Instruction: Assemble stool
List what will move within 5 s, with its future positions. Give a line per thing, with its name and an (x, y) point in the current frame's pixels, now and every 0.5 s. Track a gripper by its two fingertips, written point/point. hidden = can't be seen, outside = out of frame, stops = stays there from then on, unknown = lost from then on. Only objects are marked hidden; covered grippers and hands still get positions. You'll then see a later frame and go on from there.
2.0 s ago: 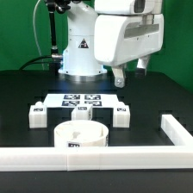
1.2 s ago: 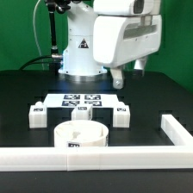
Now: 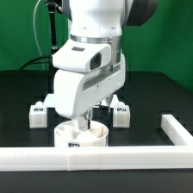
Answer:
round white stool seat: (81, 137) (81, 137) (81, 137) (86, 135) (86, 135) (111, 137) (142, 139) (149, 139) stops
gripper: (86, 128)/(102, 115) (86, 130)/(102, 117) (88, 134)/(103, 120) (91, 131)/(99, 124) (91, 131)/(99, 124) (119, 133)/(125, 126) (145, 135)/(149, 128) (153, 136)/(157, 128) (150, 132)/(160, 119) (129, 108)/(142, 98) (122, 107)/(137, 97)

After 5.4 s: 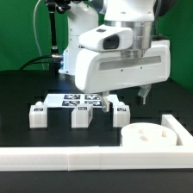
white stool leg: (122, 115) (122, 115) (122, 115) (122, 115) (122, 115) (122, 115) hidden hidden hidden hidden (136, 92)
gripper: (112, 110)/(137, 104) (109, 111)/(139, 107) (105, 109)/(137, 111) (105, 110)/(137, 111) (105, 110)/(136, 111) (105, 112)/(135, 112) (104, 114)/(133, 115) (112, 115)/(127, 115) (116, 104)/(131, 103) (120, 94)/(136, 93) (128, 84)/(146, 84)

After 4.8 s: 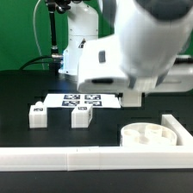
white stool leg: (131, 96) (142, 89) (150, 92) (161, 94) (165, 101) (169, 103) (167, 105) (165, 107) (162, 110) (165, 113) (164, 117)
gripper: (123, 94)/(140, 93) (133, 86)/(151, 85) (146, 83)/(166, 81) (152, 87)/(172, 85) (153, 92)/(173, 90) (157, 94)/(177, 92) (158, 97)/(178, 96) (154, 98)/(174, 97) (150, 101)/(169, 100) (155, 104)/(173, 103) (152, 110)/(171, 109)

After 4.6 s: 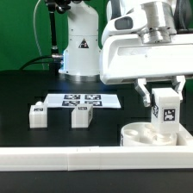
white stool leg: (166, 113) (164, 119) (164, 119) (164, 119) (164, 119) (164, 119) (164, 119) (165, 118) (168, 118) (169, 119) (172, 119)
gripper: (154, 105)/(172, 103) (153, 110)/(171, 109) (146, 110)/(179, 107) (147, 102)/(183, 100) (146, 111)/(181, 108) (147, 108)/(182, 103) (147, 110)/(181, 105) (159, 110)/(178, 107) (159, 109)/(180, 108) (159, 108)/(178, 110) (159, 107)/(175, 111)

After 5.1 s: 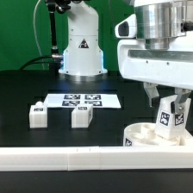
white stool leg: (172, 119) (174, 119) (176, 120) stops
gripper: (160, 107)/(175, 111) (164, 107)/(171, 111) (169, 107)/(171, 112) (173, 98)/(183, 107) (172, 98)/outside (171, 97)/outside (167, 97)/outside (168, 101)/outside (171, 106)/(191, 98) (175, 110)/(181, 100) (170, 116)/(174, 109)

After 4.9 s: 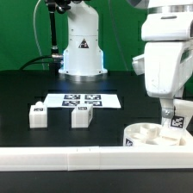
white stool leg: (177, 121) (177, 121) (175, 122) (173, 123) (170, 123) (166, 122) stops
gripper: (169, 115)/(176, 106) (169, 115)/(173, 110) (162, 115)/(173, 111) (160, 115)/(178, 112) (159, 114)/(179, 113) (163, 112)/(181, 114) (169, 112)/(182, 115) (174, 112)/(182, 116) (175, 108)/(189, 115) (176, 101)/outside (169, 96)/outside

